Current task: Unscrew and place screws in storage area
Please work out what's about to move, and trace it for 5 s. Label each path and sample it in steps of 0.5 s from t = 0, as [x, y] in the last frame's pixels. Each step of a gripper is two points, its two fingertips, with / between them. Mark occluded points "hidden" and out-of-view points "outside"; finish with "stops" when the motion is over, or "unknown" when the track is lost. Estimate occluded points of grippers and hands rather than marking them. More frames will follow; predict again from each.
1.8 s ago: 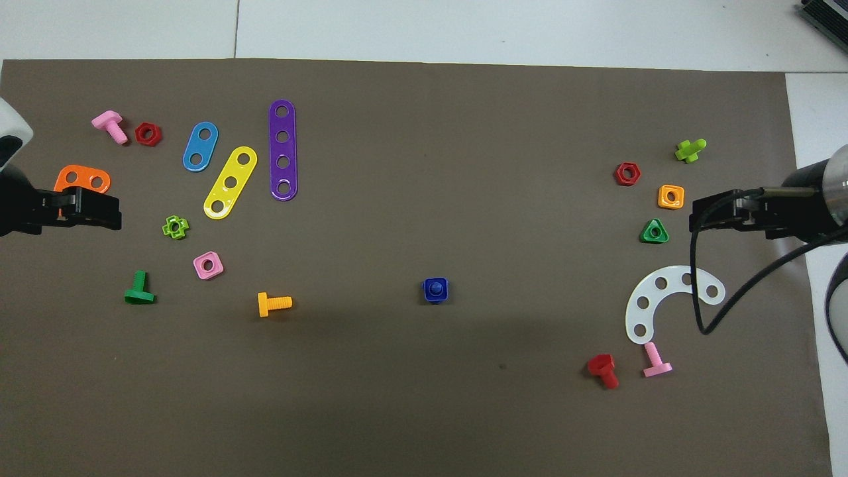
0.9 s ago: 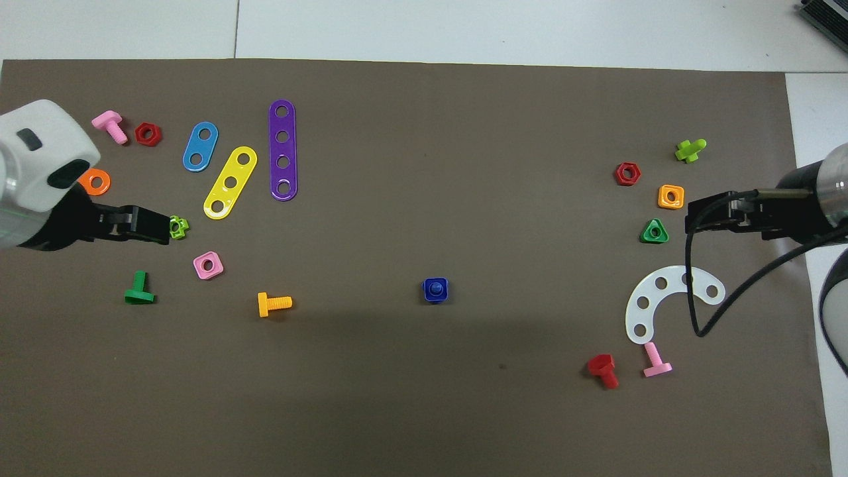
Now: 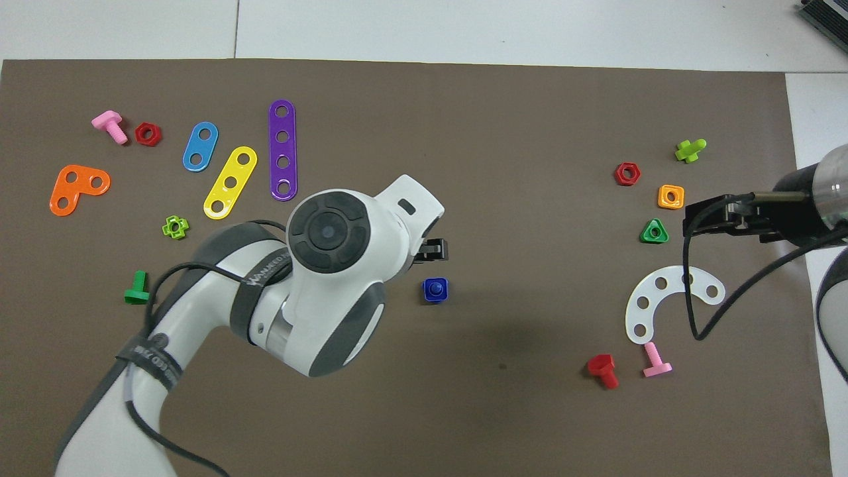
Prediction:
blue square nut: [435, 289] hidden hidden hidden hidden hidden [341, 225] [307, 232] [273, 242] stops
robot's left gripper: [427, 253]/[378, 256] [458, 276]/[415, 277] [454, 278]/[416, 278] [445, 279]/[419, 279] [443, 280]/[420, 280] [451, 272]/[427, 272] [397, 230]/[373, 231] [306, 219]/[283, 218] [288, 236]/[263, 234] [244, 221]/[197, 222] [132, 230]/[73, 239]
robot's right gripper: [760, 234]/[688, 229] [758, 236]/[686, 231] [758, 238]/[686, 233] [756, 238]/[684, 233] [755, 238]/[683, 233] [755, 238]/[683, 233] [723, 233]/[652, 233] [627, 242]/[564, 246] [574, 255]/[519, 259] [481, 268]/[436, 271] [446, 280]/[411, 285]

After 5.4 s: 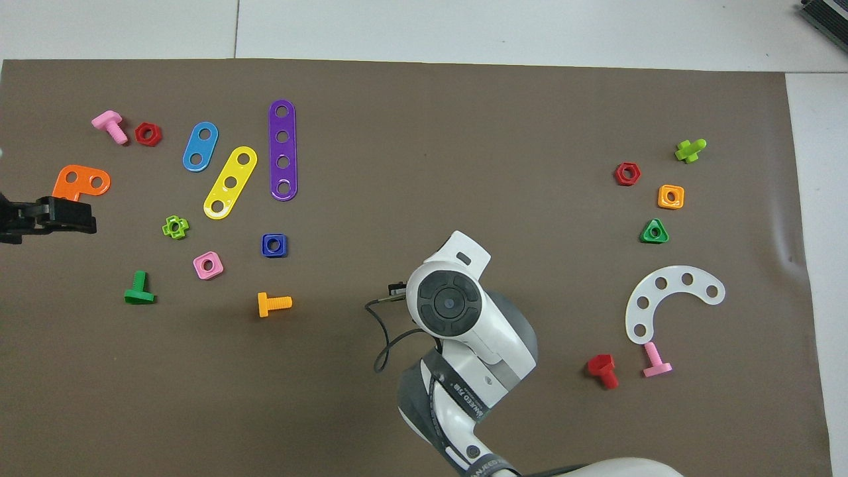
blue triangular-head screw: hidden hidden hidden [563, 220] [594, 211] stops
robot's left gripper: [91, 226]/[21, 237] [88, 199]/[9, 206] [112, 203]/[37, 209] [106, 191]/[32, 198] [86, 181]/[8, 190] [93, 177]/[17, 185] [101, 195]/[26, 203] [108, 208]/[34, 216] [101, 209]/[28, 217] stops
robot's right gripper: [446, 281]/[416, 285] [443, 277]/[434, 278] [497, 240]/[487, 240] [573, 210]/[563, 209] [612, 203]/[602, 203] [637, 198]/[592, 194] [701, 205]/[642, 198] [760, 192]/[690, 183] [758, 208]/[689, 199] [763, 213]/[691, 205] [752, 213]/[680, 207]

